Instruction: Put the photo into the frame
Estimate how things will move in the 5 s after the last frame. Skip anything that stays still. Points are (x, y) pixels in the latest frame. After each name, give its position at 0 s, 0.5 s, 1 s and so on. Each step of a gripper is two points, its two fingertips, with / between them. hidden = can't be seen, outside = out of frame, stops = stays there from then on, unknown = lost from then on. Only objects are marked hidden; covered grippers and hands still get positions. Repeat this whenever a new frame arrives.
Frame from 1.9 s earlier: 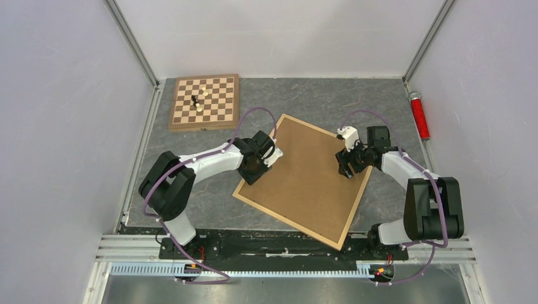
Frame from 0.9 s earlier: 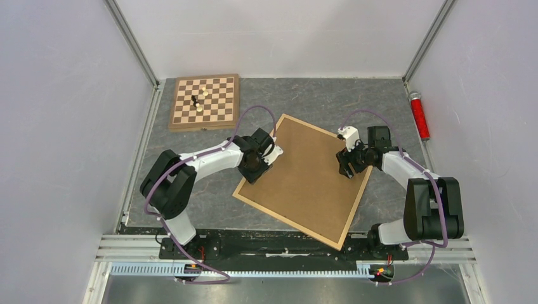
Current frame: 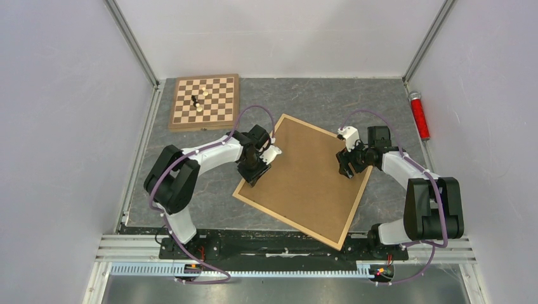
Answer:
robot's left gripper: (250, 182)/(253, 187) (250, 180)/(253, 184) (245, 169)/(250, 173) (256, 153)/(260, 156) (257, 154)/(262, 157) (275, 145)/(279, 149) (316, 142)/(321, 145) (319, 144)/(324, 145) (319, 145)/(324, 146) stops
robot's right gripper: (340, 171)/(351, 161) (340, 171)/(351, 161) (340, 169)/(351, 158) (345, 138)/(357, 129) (353, 145)/(359, 139) (354, 146)/(358, 141) (354, 148)/(358, 142) (366, 154)/(374, 148) (366, 160)/(372, 155) (367, 154)/(371, 150) (367, 152)/(371, 148)

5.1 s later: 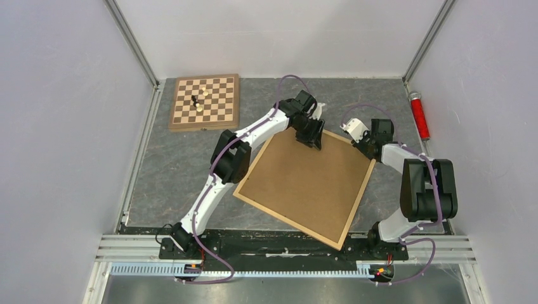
robot's left gripper: (312, 147)/(320, 149) (304, 133)/(312, 136) (299, 135)/(308, 140) (299, 145)/(306, 151) (294, 144)/(301, 151) (280, 157)/(287, 166) (282, 158)/(289, 171) (265, 195)/(263, 214) (271, 197)/(267, 215) (271, 202)/(267, 218) (271, 210)/(271, 210)
robot's right gripper: (367, 152)/(371, 148) (359, 158)/(367, 151) (351, 167)/(359, 160) (351, 167)/(359, 159) (346, 176)/(355, 164) (361, 159)/(379, 150) (362, 165)/(379, 157) (353, 174)/(366, 163) (352, 182)/(365, 170) stops

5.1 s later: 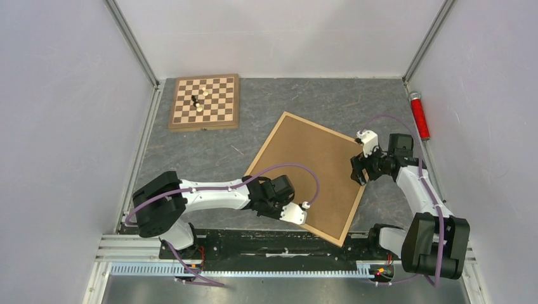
wooden picture frame with brown backing: (308, 173) (299, 171) (299, 171) (299, 171) (299, 170) (297, 166) (292, 162) (289, 164) (285, 167) (289, 166) (299, 162)
robot's left gripper: (271, 209)/(271, 209) (261, 209)/(261, 209) (261, 209)/(261, 209) (261, 209)/(261, 209) (259, 200)/(258, 208) (261, 166)/(265, 181) (268, 122)/(280, 135) (262, 87)/(275, 103) (240, 148)/(249, 164) (248, 184)/(250, 202) (248, 176)/(251, 193)
robot's right gripper: (351, 176)/(365, 166) (350, 147)/(361, 137) (340, 143)/(347, 134) (338, 138)/(341, 134) (339, 136)/(339, 135) (340, 129)/(340, 129) (330, 113)/(330, 112) (319, 93)/(320, 92) (316, 128)/(327, 112) (319, 137)/(326, 124) (323, 132)/(324, 130)

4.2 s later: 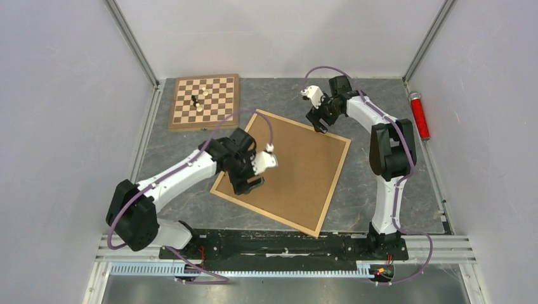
wooden picture frame with brown backing: (283, 168) (294, 164) (304, 160) (311, 157) (312, 157) (314, 157) (302, 159) stops
robot's left gripper: (243, 174)/(248, 192) (249, 182)/(252, 199) (246, 174)/(250, 191) (246, 174)/(254, 188) (257, 170)/(267, 181) (247, 165)/(259, 174) (252, 145)/(266, 154) (251, 158)/(264, 167) (250, 171)/(259, 183) (281, 187)/(281, 204) (298, 204)/(297, 209)
robot's right gripper: (317, 130)/(326, 115) (321, 137)/(326, 126) (327, 130)/(327, 130) (380, 144)/(380, 144) (369, 168)/(376, 165) (363, 182)/(369, 174) (345, 200)/(348, 190) (338, 181)/(343, 171) (343, 175)/(354, 163) (356, 167)/(371, 158) (370, 169)/(386, 164)

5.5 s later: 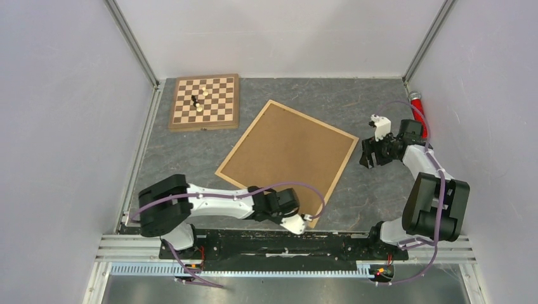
robot's left gripper: (272, 204)/(271, 205) (272, 188)/(269, 207) (314, 185)/(323, 200) (316, 189)/(324, 199) (319, 196)/(322, 201) (310, 201)/(310, 201) (288, 213)/(288, 213) (286, 212)/(286, 212) (285, 211)/(285, 211) (288, 209)/(288, 209) (289, 205)/(289, 205)
robot's right gripper: (360, 161)/(374, 155) (347, 150)/(361, 144) (368, 143)/(386, 141) (372, 152)/(390, 151) (371, 153)/(388, 151) (364, 164)/(379, 154) (348, 193)/(351, 172) (339, 211)/(337, 192) (335, 205)/(335, 186) (337, 202)/(338, 183) (336, 192)/(339, 178)

